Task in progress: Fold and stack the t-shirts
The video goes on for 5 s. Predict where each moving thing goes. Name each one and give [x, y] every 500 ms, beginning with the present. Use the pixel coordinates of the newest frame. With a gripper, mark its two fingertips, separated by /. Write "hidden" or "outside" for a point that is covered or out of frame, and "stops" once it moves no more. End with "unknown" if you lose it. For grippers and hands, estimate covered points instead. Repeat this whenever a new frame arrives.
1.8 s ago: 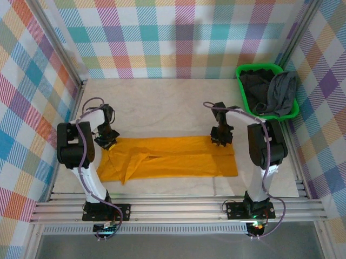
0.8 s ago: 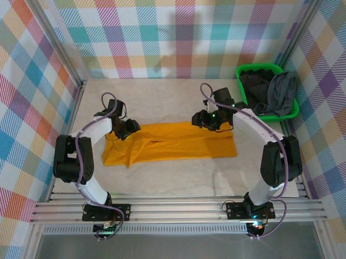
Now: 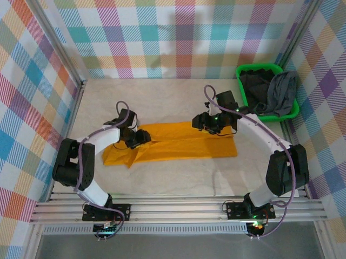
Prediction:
robot's left gripper: [142, 144]/[149, 141] [155, 153]/[162, 150] [145, 147]/[150, 145] [121, 166]/[126, 161] [124, 172]/[129, 168] [126, 165]/[130, 161] [125, 167]/[129, 163] [125, 163]/[125, 163] [121, 154]/[121, 154] [117, 155]/[117, 155] [110, 158]/[114, 155]
robot's right gripper: [192, 126]/[199, 129] [193, 128]/[200, 131] [193, 130]/[200, 133] [191, 134]/[197, 137] [191, 134]/[197, 137] [191, 135]/[197, 138] [191, 135]/[197, 138] [191, 135]/[197, 138] [191, 135]/[197, 138] [191, 136]/[197, 139] [194, 137]/[200, 139]

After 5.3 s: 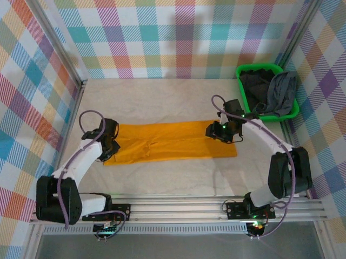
orange t-shirt: [170, 141] [171, 141] [175, 137] [181, 137] [181, 137] [181, 137] [181, 137] [180, 137] [180, 134] [181, 124] [180, 120]
robot's left gripper: [106, 155]/[111, 151] [126, 156]/[129, 153] [132, 124]/[134, 122] [165, 100]/[168, 97] [154, 106]/[161, 101] [153, 184]/[160, 179] [162, 186]/[169, 183] [164, 186]/[164, 186] [170, 187]/[170, 187] [164, 158]/[165, 158] [160, 126]/[160, 126]
robot's right gripper: [206, 135]/[213, 138] [215, 127]/[220, 128] [209, 154]/[215, 155] [184, 173]/[191, 174] [192, 158]/[200, 161] [204, 181]/[211, 184] [204, 181]/[206, 182] [200, 183]/[201, 183] [206, 185]/[206, 185] [203, 154]/[204, 154] [196, 124]/[196, 124]

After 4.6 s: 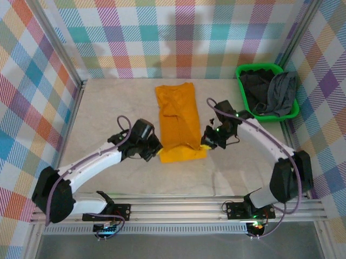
orange t-shirt: [181, 122] [180, 120] [179, 118] [179, 119] [180, 123] [183, 131] [184, 130] [185, 124] [185, 124] [185, 124] [177, 119]
robot's left gripper: [161, 149]/[161, 148] [161, 125]/[161, 125] [152, 137]/[159, 130] [161, 156]/[166, 148] [166, 149]/[166, 148] [165, 164]/[165, 164] [167, 155]/[167, 155] [170, 104]/[170, 103] [169, 124]/[176, 115] [192, 147]/[198, 137] [196, 136]/[196, 135]
robot's right gripper: [202, 146]/[202, 146] [196, 123]/[196, 123] [197, 124]/[204, 128] [201, 147]/[207, 152] [199, 146]/[199, 146] [199, 159]/[199, 159] [202, 157]/[202, 157] [202, 111]/[203, 113] [206, 104]/[213, 112] [213, 131]/[220, 138] [214, 138]/[221, 145]

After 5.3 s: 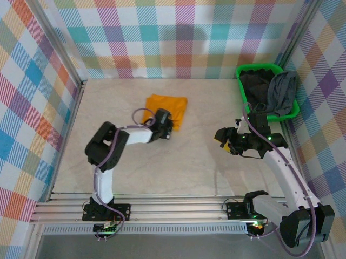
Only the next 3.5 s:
orange t-shirt: [164, 112] [117, 96] [112, 92] stops
robot's left gripper: [171, 126]/[171, 126] [123, 108]/[124, 107] [120, 104]/[122, 100] [119, 107]/[125, 91] [94, 142]/[110, 128] [97, 149]/[116, 143] [105, 135]/[123, 132] [106, 129]/[124, 126]
robot's right gripper: [214, 138]/[221, 145] [213, 136]/[219, 143] [212, 125]/[218, 132] [212, 117]/[221, 128] [230, 127]/[247, 135] [229, 132]/[248, 134] [230, 126]/[248, 127] [228, 124]/[245, 124]

